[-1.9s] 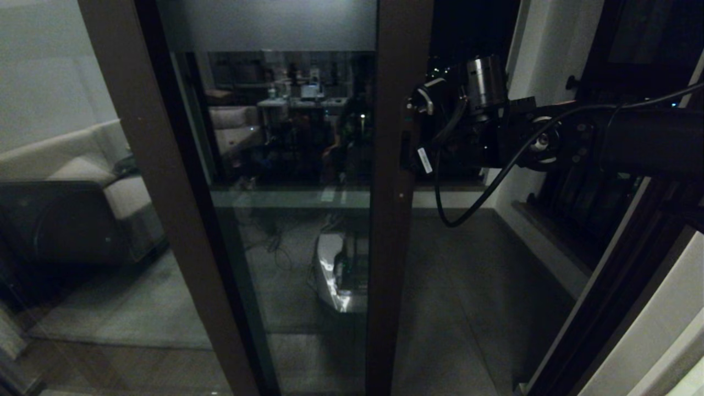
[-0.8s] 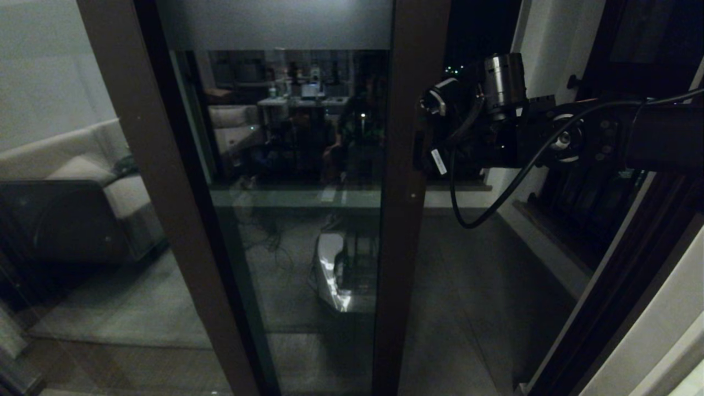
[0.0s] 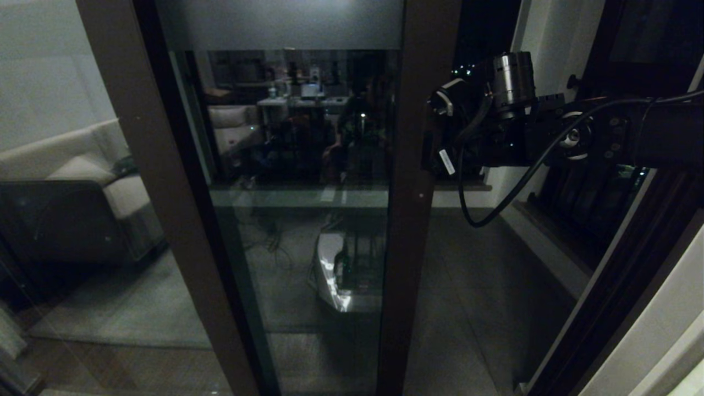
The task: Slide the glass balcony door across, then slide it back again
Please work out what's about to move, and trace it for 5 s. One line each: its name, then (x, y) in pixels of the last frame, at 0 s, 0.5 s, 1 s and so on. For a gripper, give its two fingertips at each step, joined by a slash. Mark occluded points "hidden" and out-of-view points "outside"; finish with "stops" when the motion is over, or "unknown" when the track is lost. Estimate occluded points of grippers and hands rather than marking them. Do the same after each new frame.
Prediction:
sliding glass door: (259, 189) (260, 189) (260, 189) (263, 189) (272, 189) (278, 189) (284, 189) (294, 189) (305, 189) (317, 189) (327, 189)
black robot gripper: (428, 143)/(428, 153) (429, 143)/(429, 153) (429, 143)/(429, 153) (433, 144)/(433, 154) (443, 144)/(442, 154) (451, 144)/(450, 154) (459, 144)/(458, 154) (473, 144)/(471, 154) (490, 145)/(488, 154) (508, 145)/(505, 155) (522, 145)/(520, 155)

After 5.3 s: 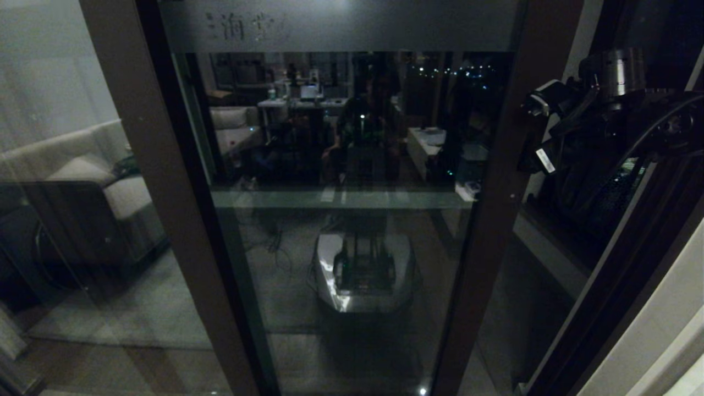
sliding glass door: (332, 189) (345, 189) (355, 189) (365, 189) (375, 189) (385, 188) (393, 188) stops
black robot gripper: (529, 145)/(527, 155) (547, 145)/(544, 155) (561, 145)/(559, 155) (576, 145)/(574, 155) (590, 145)/(588, 155) (604, 145)/(601, 155) (617, 145)/(614, 155) (624, 145)/(620, 154) (627, 144)/(624, 153) (623, 127)/(620, 140) (621, 102)/(619, 121)

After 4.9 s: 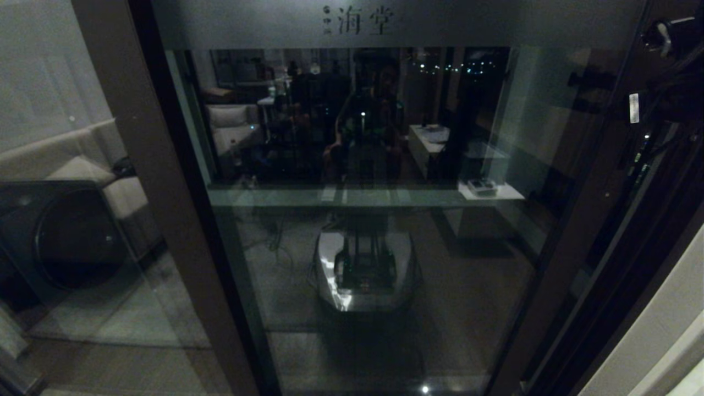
black robot gripper: (614, 101)/(612, 121) (640, 103)/(637, 119) (644, 107)/(641, 122) (642, 111)/(639, 127) (640, 116)/(637, 131) (638, 120)/(634, 134) (635, 124)/(631, 136) (632, 127)/(628, 138) (629, 131)/(626, 142) (628, 136)/(625, 146) (629, 138)/(626, 148)

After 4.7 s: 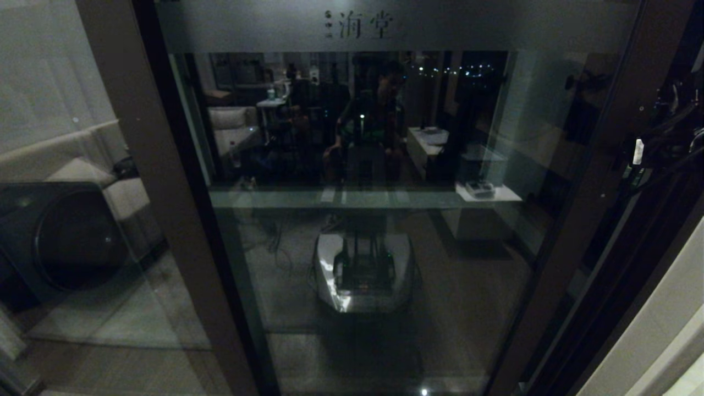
sliding glass door: (399, 189) (400, 190) (401, 190) (405, 190) (412, 190) (415, 189) (417, 187) (421, 187) (426, 187) (429, 187) (432, 187)
black robot gripper: (628, 137)/(625, 147) (629, 138)/(626, 148) (631, 138)/(628, 148) (637, 139)/(634, 148) (645, 139)/(641, 148) (646, 138)/(643, 148) (647, 138)/(644, 148) (653, 137)/(650, 147) (659, 137)/(656, 147) (663, 136)/(660, 146) (666, 136)/(663, 146)

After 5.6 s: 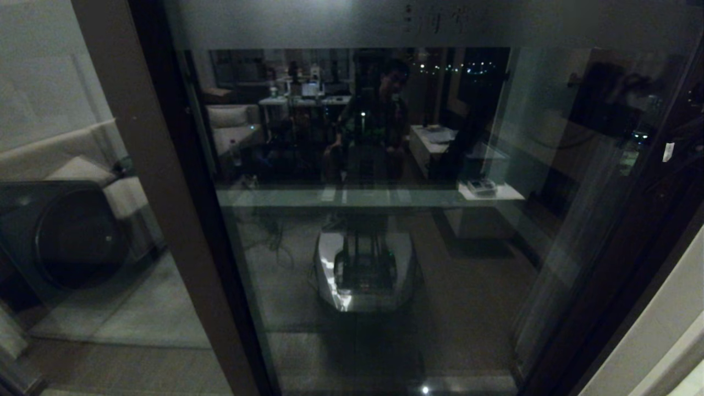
black robot gripper: (670, 136)/(667, 146) (679, 124)/(675, 135) (686, 113)/(683, 124) outside outside outside outside outside (657, 59)/(661, 64) (665, 84)/(668, 88) (674, 107)/(676, 112)

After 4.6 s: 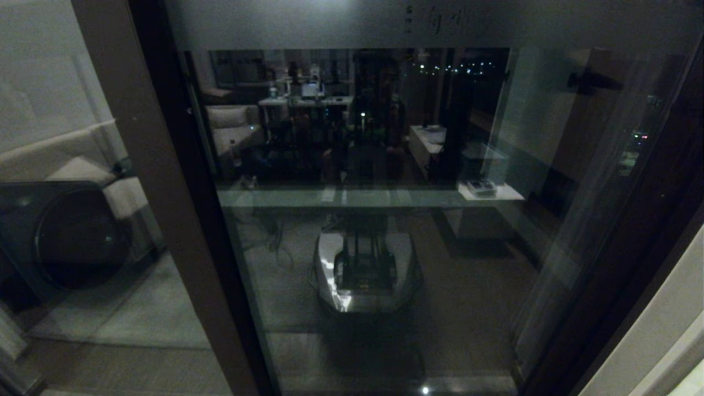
black robot gripper: (667, 89)/(670, 93) (674, 108)/(676, 114) (676, 117)/(676, 123) (677, 125)/(676, 132) (677, 130)/(676, 136) (677, 134)/(675, 140) stops

